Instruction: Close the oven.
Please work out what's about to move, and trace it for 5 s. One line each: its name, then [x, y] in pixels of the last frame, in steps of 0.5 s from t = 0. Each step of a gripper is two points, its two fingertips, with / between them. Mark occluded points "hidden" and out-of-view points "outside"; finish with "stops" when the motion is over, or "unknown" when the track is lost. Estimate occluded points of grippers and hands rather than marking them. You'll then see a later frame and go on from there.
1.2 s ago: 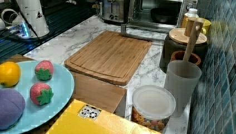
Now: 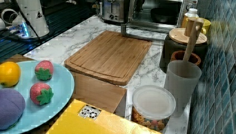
toaster oven door: [149, 30] [149, 30] [149, 30] [149, 30] [149, 30] [149, 30] [149, 30] [149, 30] [149, 28] [150, 24] [151, 21]
robot gripper: outside [136, 22]/[140, 24] [144, 25]/[147, 26] [151, 27]/[153, 28] [149, 30]/[152, 31] [148, 33]/[150, 34] [146, 35]/[149, 36] [144, 34]/[146, 35] [142, 31]/[145, 32] [143, 26]/[146, 27] [145, 21]/[147, 22]

